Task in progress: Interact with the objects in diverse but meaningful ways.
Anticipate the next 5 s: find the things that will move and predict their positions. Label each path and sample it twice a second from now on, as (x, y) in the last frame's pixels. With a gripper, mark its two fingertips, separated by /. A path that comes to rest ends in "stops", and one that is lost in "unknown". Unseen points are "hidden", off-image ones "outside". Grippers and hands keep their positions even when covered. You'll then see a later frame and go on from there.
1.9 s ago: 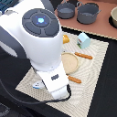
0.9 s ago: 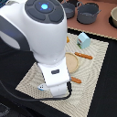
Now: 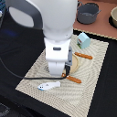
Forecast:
gripper: (56, 67)/(57, 52) (57, 56)/(62, 42) (56, 51)/(61, 38) (53, 51)/(58, 38) (52, 53)/(56, 41) (49, 58)/(54, 45) (47, 61)/(52, 51) (48, 60)/(51, 53) (57, 51)/(60, 43) (61, 49)/(66, 42) (64, 53)/(71, 46)

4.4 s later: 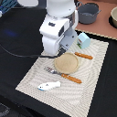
red toy tomato: hidden hidden hidden hidden (69, 61) (72, 59) (72, 58) (70, 59) (71, 59) (72, 58) (74, 58)
gripper: (61, 49)/(65, 42) (64, 52)/(70, 45) (66, 55)/(73, 49) (63, 61)/(70, 55) (65, 61)/(76, 53) (69, 49)/(83, 40) (73, 40)/(82, 29) (72, 36)/(76, 25) (65, 35)/(68, 25) (63, 35)/(63, 25) (65, 35)/(62, 25)

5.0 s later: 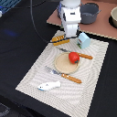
golden toy bread loaf: (61, 40) (61, 40) (60, 40) (60, 38) (58, 37) (52, 38) (45, 44) (43, 49) (43, 52) (42, 54) (42, 54)
gripper: (65, 35)/(62, 25) (64, 38)/(60, 28) (64, 40)/(59, 30) (64, 37)/(61, 32) (63, 35)/(59, 30) (58, 36)/(54, 31) (52, 43)/(49, 36) (49, 48)/(46, 41) (48, 52)/(46, 44) (47, 54)/(45, 46) (46, 54)/(44, 47)

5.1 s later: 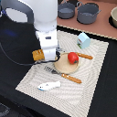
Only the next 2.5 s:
golden toy bread loaf: (42, 54) (41, 55) (41, 58) stops
gripper: (46, 54)/(44, 47) (46, 54)/(44, 47) (45, 58)/(43, 51) (45, 59)/(43, 51) (45, 59)/(44, 51) (46, 58)/(44, 50)

